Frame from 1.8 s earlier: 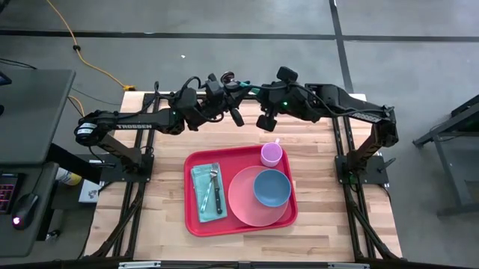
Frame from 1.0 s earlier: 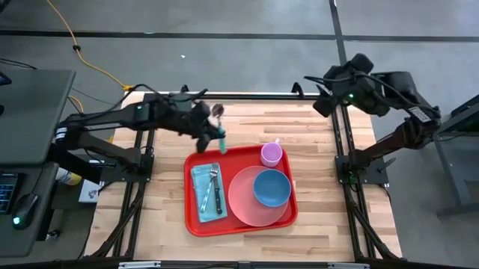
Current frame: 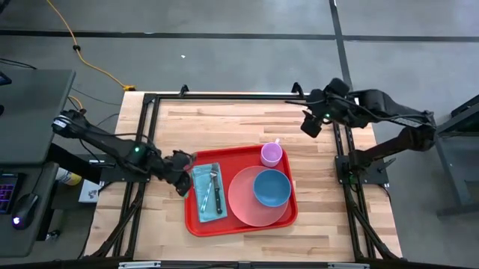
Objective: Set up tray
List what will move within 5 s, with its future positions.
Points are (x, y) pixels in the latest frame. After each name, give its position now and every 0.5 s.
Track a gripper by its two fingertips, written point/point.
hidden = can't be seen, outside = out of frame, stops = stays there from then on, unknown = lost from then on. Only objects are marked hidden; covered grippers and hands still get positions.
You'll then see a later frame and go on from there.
spoon with teal handle: (190, 176) (201, 182) (205, 187) (205, 189) (206, 190) stops
robot's left gripper: (190, 180)/(191, 181) (200, 183)/(201, 184) (206, 186)/(206, 187) (204, 193)/(205, 194) (204, 192)/(205, 193) (208, 194)/(209, 195) (206, 192)/(207, 193) (208, 193)/(209, 194) (210, 194)/(210, 195) (216, 195)/(217, 196) (214, 192)/(215, 193)

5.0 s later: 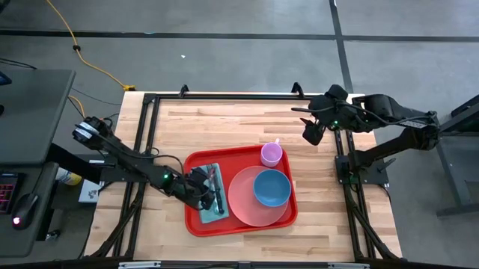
robot's left gripper: (214, 192)/(215, 193) (201, 191)/(202, 191) (206, 199)/(207, 199) (208, 206)/(209, 207) (209, 204)/(209, 205) (207, 201)/(210, 203) (201, 190)/(203, 191) (204, 193)/(204, 193) (207, 199)/(207, 199) (213, 206)/(213, 206) (212, 207)/(212, 207)
robot's right gripper: (301, 119)/(311, 104) (301, 120)/(310, 105) (300, 119)/(309, 104) (299, 121)/(308, 106) (299, 120)/(308, 105) (299, 120)/(308, 105) (299, 121)/(308, 106) (297, 119)/(306, 104) (296, 120)/(305, 105) (294, 127)/(303, 112) (294, 125)/(303, 111)

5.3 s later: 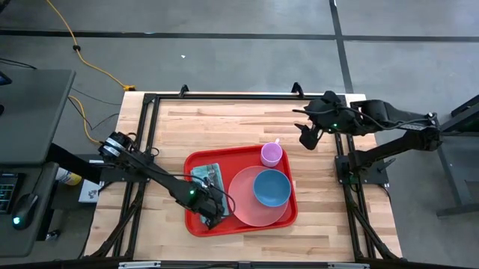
robot's left gripper: (211, 208)/(211, 208) (209, 206)/(209, 206) (212, 202)/(212, 203) (217, 192)/(217, 192) (215, 194)/(215, 194) (215, 198)/(215, 198) (214, 193)/(215, 193) (215, 178)/(216, 178) (222, 170)/(222, 170) (213, 170)/(213, 170) (216, 167)/(216, 167)

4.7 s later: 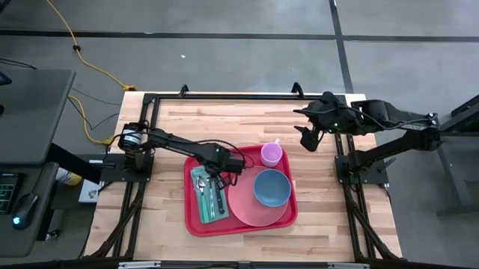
robot's left gripper: (214, 169)/(214, 170) (214, 168)/(214, 168) (214, 170)/(214, 170) (223, 187)/(223, 187) (225, 213)/(225, 213) (226, 218)/(226, 218) (220, 218)/(220, 218) (201, 193)/(201, 193) (199, 178)/(199, 178) (200, 170)/(200, 170) (201, 172)/(201, 172)
robot's right gripper: (295, 127)/(302, 112) (294, 127)/(302, 112) (294, 127)/(302, 112) (295, 128)/(302, 113) (294, 128)/(302, 113) (294, 129)/(301, 114) (294, 129)/(300, 114) (294, 129)/(300, 114) (293, 134)/(299, 118) (294, 138)/(299, 122) (294, 139)/(299, 123)

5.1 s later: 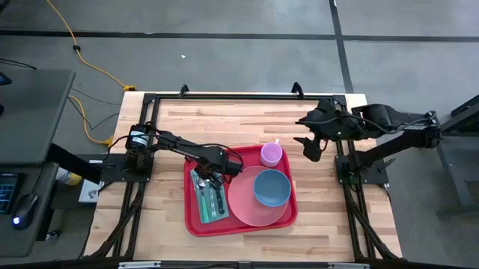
robot's left gripper: (200, 172)/(200, 172) (203, 169)/(203, 170) (207, 168)/(207, 168) (206, 167)/(207, 167) (224, 146)/(225, 147) (212, 130)/(212, 132) (195, 148)/(196, 150) (196, 160)/(196, 160) (204, 152)/(204, 153) (210, 141)/(210, 142) (209, 151)/(209, 155)
robot's right gripper: (294, 138)/(300, 123) (294, 138)/(300, 122) (295, 137)/(301, 122) (295, 137)/(301, 121) (297, 141)/(301, 125) (341, 118)/(344, 104) (367, 104)/(367, 93) (341, 120)/(340, 106) (323, 136)/(320, 121) (318, 133)/(317, 120) (313, 144)/(311, 129)

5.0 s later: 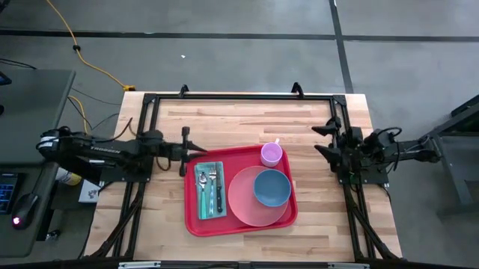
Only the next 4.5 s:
robot's left gripper: (209, 151)/(209, 155) (198, 153)/(198, 157) (188, 155)/(188, 159) (187, 153)/(187, 157) (187, 155)/(187, 159) (188, 160)/(187, 164) stops
robot's right gripper: (313, 144)/(311, 129) (306, 158)/(304, 143) (307, 165)/(304, 149) (301, 165)/(299, 149) stops

